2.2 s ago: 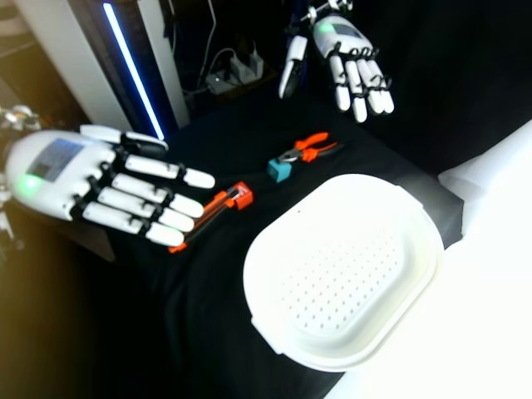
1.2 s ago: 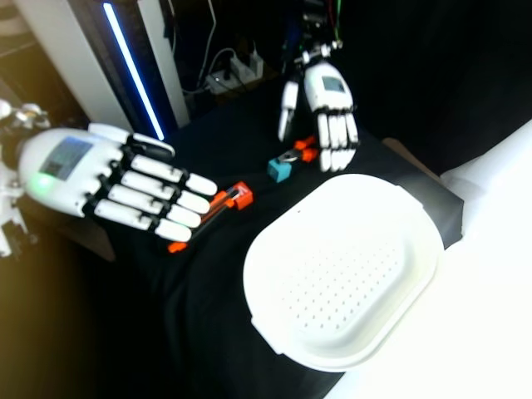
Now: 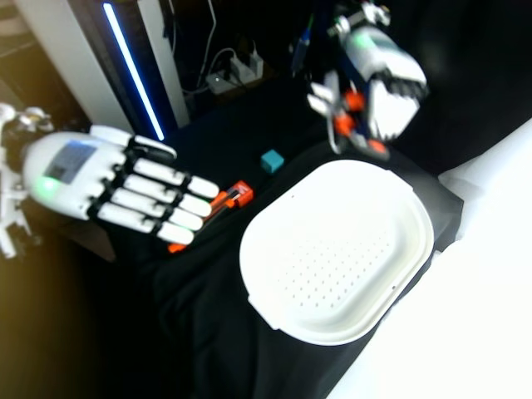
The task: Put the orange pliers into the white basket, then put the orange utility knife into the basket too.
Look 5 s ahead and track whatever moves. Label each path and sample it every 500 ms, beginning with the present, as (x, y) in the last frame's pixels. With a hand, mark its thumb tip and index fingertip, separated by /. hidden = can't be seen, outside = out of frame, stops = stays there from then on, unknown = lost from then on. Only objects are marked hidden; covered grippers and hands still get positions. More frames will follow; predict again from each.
orange pliers: (349, 119) (333, 192) (318, 233) stops
orange utility knife: (200, 220) (200, 220) (200, 220) (200, 220) (197, 221) (190, 223) stops
left robot hand: (175, 155)/(217, 192) (176, 157)/(218, 192) (176, 160)/(219, 191) (184, 178)/(230, 206) (192, 192)/(234, 215) (197, 192)/(223, 201) (186, 166)/(211, 166) (176, 150)/(206, 146) (172, 161)/(213, 177) (169, 172)/(217, 202) (171, 183)/(215, 216)
right robot hand: (336, 141)/(373, 136) (319, 192)/(362, 226) (305, 209)/(372, 262) (323, 153)/(375, 187) (336, 110)/(380, 129) (338, 101)/(383, 113) (340, 100)/(385, 112) (342, 97)/(388, 108) stops

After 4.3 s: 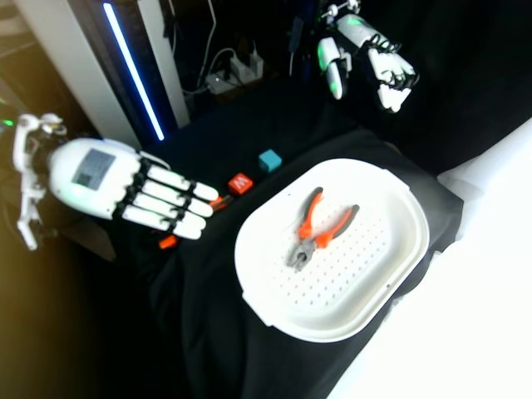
orange pliers: (318, 230) (318, 230) (318, 230) (318, 230) (318, 230) (318, 229) (318, 229) (318, 229) (310, 226) (297, 221) (297, 221)
orange utility knife: (190, 223) (190, 223) (190, 223) (189, 222) (188, 219) (185, 215) (185, 216) (185, 217) (175, 212) (152, 196) (154, 194)
white basket: (332, 250) (332, 250) (332, 250) (332, 250) (331, 250) (330, 249) (330, 249) (330, 249) (322, 246) (308, 240) (308, 240)
red letter cube: (240, 185) (240, 185) (240, 185) (240, 185) (240, 184) (238, 182) (238, 183) (238, 183) (230, 180) (212, 167) (214, 165)
teal cube: (269, 161) (269, 161) (269, 161) (269, 161) (269, 161) (268, 160) (268, 160) (268, 160) (262, 160) (249, 159) (250, 160)
left robot hand: (169, 168)/(217, 196) (170, 179)/(216, 210) (172, 190)/(215, 225) (175, 198)/(214, 230) (176, 201)/(212, 229) (174, 196)/(210, 224) (183, 203)/(218, 229) (183, 206)/(214, 224) (178, 201)/(206, 218) (171, 187)/(198, 201) (172, 183)/(200, 196)

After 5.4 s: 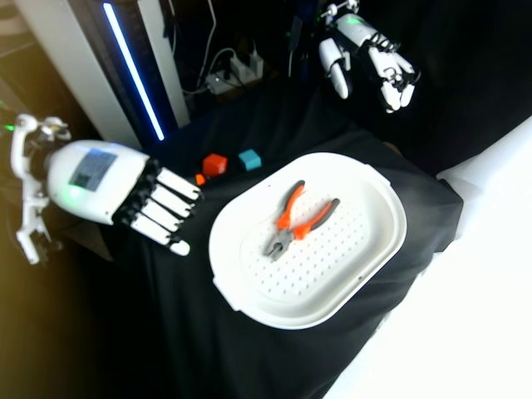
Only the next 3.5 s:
orange utility knife: (158, 194) (163, 183) (169, 175) (192, 177) (235, 186) (257, 195) (257, 227) (257, 227)
left robot hand: (173, 183)/(199, 196) (176, 173)/(203, 183) (181, 168)/(207, 179) (204, 173)/(229, 188) (254, 181)/(279, 195) (287, 180)/(319, 202) (295, 172)/(340, 193) (199, 114)/(263, 130)
right robot hand: (345, 97)/(391, 106) (344, 97)/(391, 105) (343, 96)/(391, 105) (343, 96)/(391, 105) (343, 96)/(391, 105) (344, 96)/(390, 106) (344, 96)/(390, 105) (344, 86)/(402, 86)

